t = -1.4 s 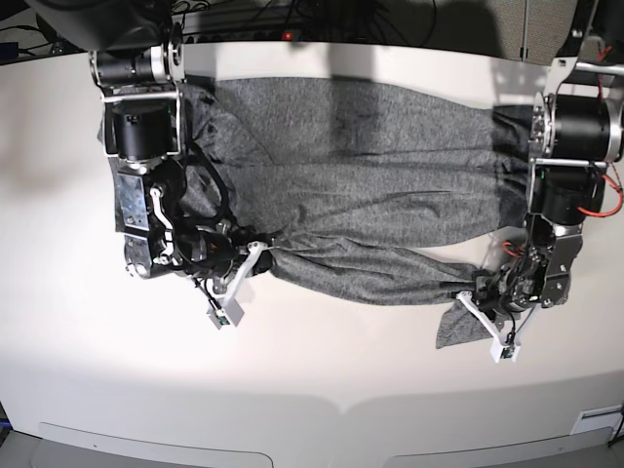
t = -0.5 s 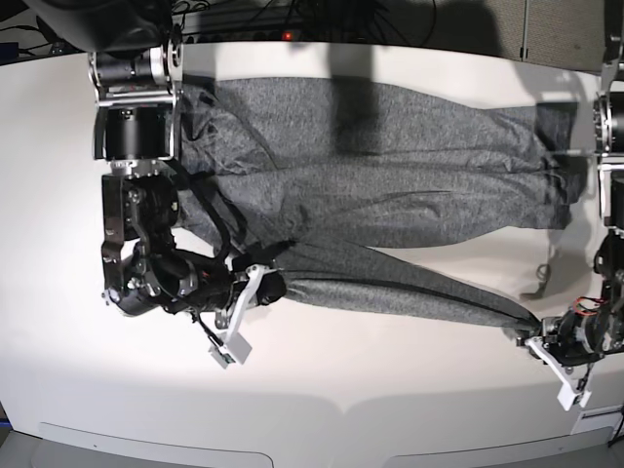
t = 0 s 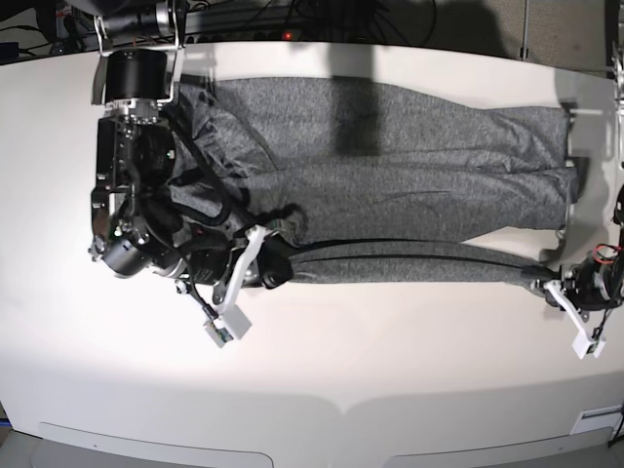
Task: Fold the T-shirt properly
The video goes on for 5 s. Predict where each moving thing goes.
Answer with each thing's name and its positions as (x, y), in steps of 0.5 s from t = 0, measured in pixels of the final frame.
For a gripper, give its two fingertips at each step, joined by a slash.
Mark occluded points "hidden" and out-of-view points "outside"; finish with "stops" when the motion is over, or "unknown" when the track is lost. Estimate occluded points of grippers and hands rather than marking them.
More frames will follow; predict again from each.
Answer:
grey T-shirt: (333, 177) (333, 171) (332, 165) stops
robot's left gripper: (547, 298)/(546, 298) (556, 271)/(555, 271) (548, 216)/(547, 215) (545, 187)/(544, 187) (538, 175)/(537, 174) (547, 184)/(532, 179) (557, 203)/(532, 195) (610, 189)/(583, 185) outside/(607, 202) outside/(590, 189) (605, 186)/(578, 180)
robot's right gripper: (288, 288)/(287, 289) (254, 266)/(253, 266) (256, 212)/(255, 213) (194, 179)/(193, 179) (177, 172)/(176, 173) (185, 174)/(184, 175) (199, 177)/(187, 182) (201, 169)/(190, 175) (206, 172)/(196, 178) (207, 171)/(196, 178) (212, 160)/(202, 167)

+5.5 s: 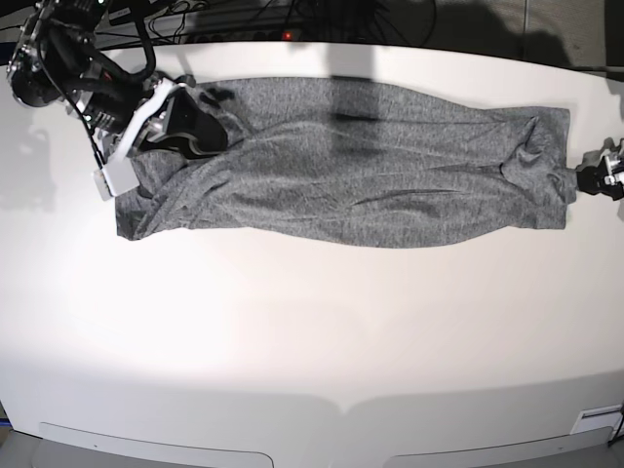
grey T-shirt: (331, 162) (331, 162) (329, 162) (327, 162) (324, 162) (301, 161) (278, 159) stops
robot's left gripper: (597, 175)/(576, 179) (553, 164)/(538, 170) (543, 176)/(540, 177) (542, 182)/(541, 183) (520, 196)/(519, 196) (431, 183)/(430, 182) (350, 172)/(349, 171) (327, 161)/(325, 160) (303, 168)/(291, 154) (386, 230)/(366, 215) (380, 208)/(359, 193)
robot's right gripper: (214, 161)/(204, 168) (214, 161)/(204, 168) (214, 161)/(204, 168) (214, 161)/(204, 168) (207, 216)/(196, 223) (201, 236)/(190, 243) (201, 236)/(190, 243) (201, 236)/(190, 243) (201, 236)/(190, 243) (176, 322)/(164, 328) (124, 300)/(111, 304)

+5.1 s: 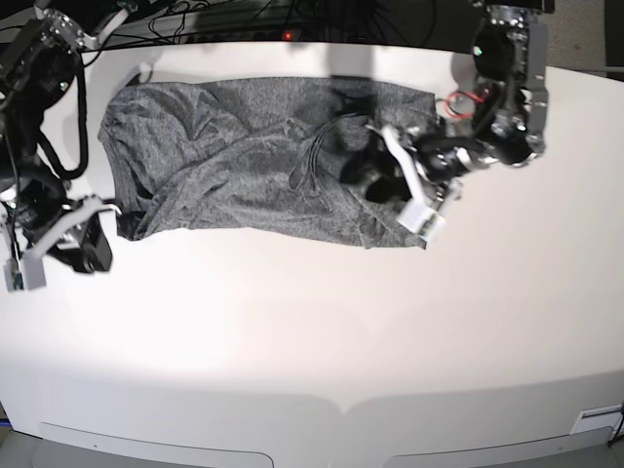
grey T-shirt: (273, 159) (273, 159) (273, 159) (251, 155) (252, 155) (253, 155) (260, 153) (275, 164) (300, 162) (338, 164) (354, 164)
robot's left gripper: (362, 192)/(341, 175) (337, 210)/(317, 189) (364, 205)/(347, 189) (289, 210)/(272, 193) (315, 185)/(299, 168) (320, 185)/(304, 169) (326, 185)/(310, 168) (319, 205)/(302, 187) (339, 215)/(322, 196) (436, 264)/(415, 248) (480, 268)/(459, 253)
robot's right gripper: (105, 279)/(93, 282) (57, 195)/(45, 197) (71, 202)/(59, 205) (75, 203)/(60, 205) (88, 184)/(64, 177) (113, 170)/(99, 161) (142, 166)/(141, 165) (138, 217)/(138, 217) (234, 224)/(234, 224) (362, 238)/(362, 238) (433, 225)/(432, 225)

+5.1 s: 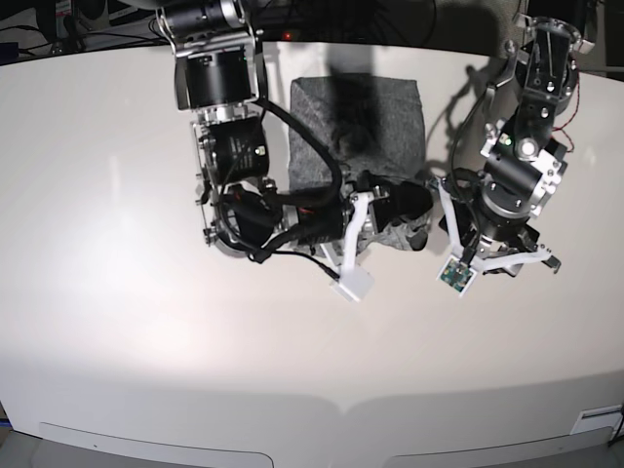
robot's left gripper: (480, 268)/(459, 253) (483, 263)/(462, 248) (508, 274)/(486, 260) (382, 232)/(363, 212) (380, 184)/(365, 164) (366, 202)/(350, 183) (373, 195)/(364, 184) (372, 183)/(372, 183) (401, 146)/(401, 145) (455, 130)/(455, 130) (469, 123)/(461, 112)
robot's right gripper: (435, 222)/(433, 223) (464, 184)/(453, 198) (395, 301)/(380, 310) (213, 268)/(198, 272) (179, 255)/(167, 257) (179, 255)/(166, 257) (179, 255)/(167, 257) (180, 260)/(168, 262) (180, 260)/(167, 262) (180, 260)/(167, 262) (201, 277)/(187, 279)

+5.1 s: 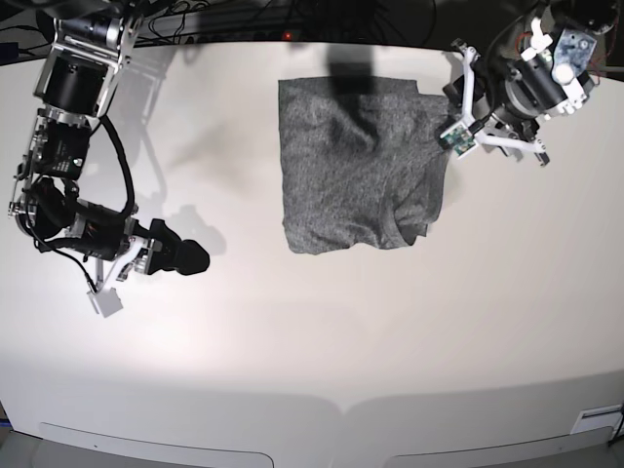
grey T-shirt: (362, 163) (361, 163) (365, 162) (364, 164) (356, 183) (357, 184) (362, 187) (378, 194) (387, 195) (388, 182) (390, 175)
robot's left gripper: (478, 132)/(462, 109) (454, 159)/(430, 141) (387, 119)/(361, 102) (364, 119)/(341, 105) (377, 147)/(356, 133) (440, 175)/(420, 160) (442, 174)/(421, 159) (481, 227)/(459, 214) (473, 180)/(451, 168) (454, 137)/(432, 123) (508, 178)/(486, 163)
robot's right gripper: (204, 277)/(188, 280) (281, 317)/(261, 322) (364, 250)/(343, 268) (356, 224)/(336, 241) (319, 193)/(302, 205) (328, 150)/(313, 164) (269, 209)/(251, 219) (249, 237)/(230, 245) stops

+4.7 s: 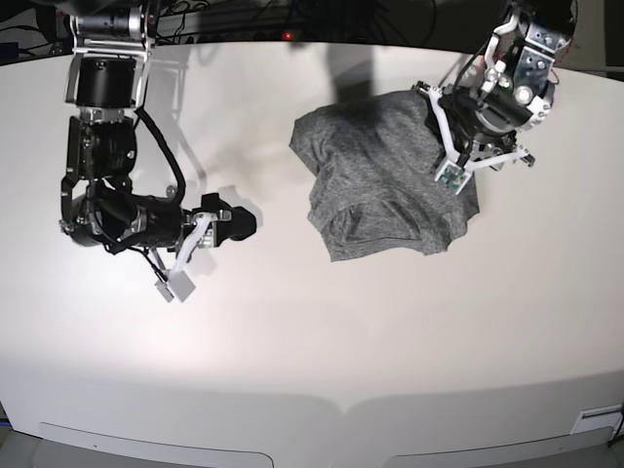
grey T-shirt: (388, 175) (391, 176) (393, 176) (393, 176) (393, 176) (392, 182) (392, 188) (391, 193) stops
robot's left gripper: (462, 152)/(440, 137) (511, 192)/(488, 178) (521, 268)/(474, 251) (482, 288)/(427, 276) (386, 226)/(343, 207) (386, 222)/(343, 198) (370, 213)/(331, 193) (371, 215)/(331, 195) (385, 230)/(345, 205) (386, 270)/(343, 239) (392, 274)/(349, 242)

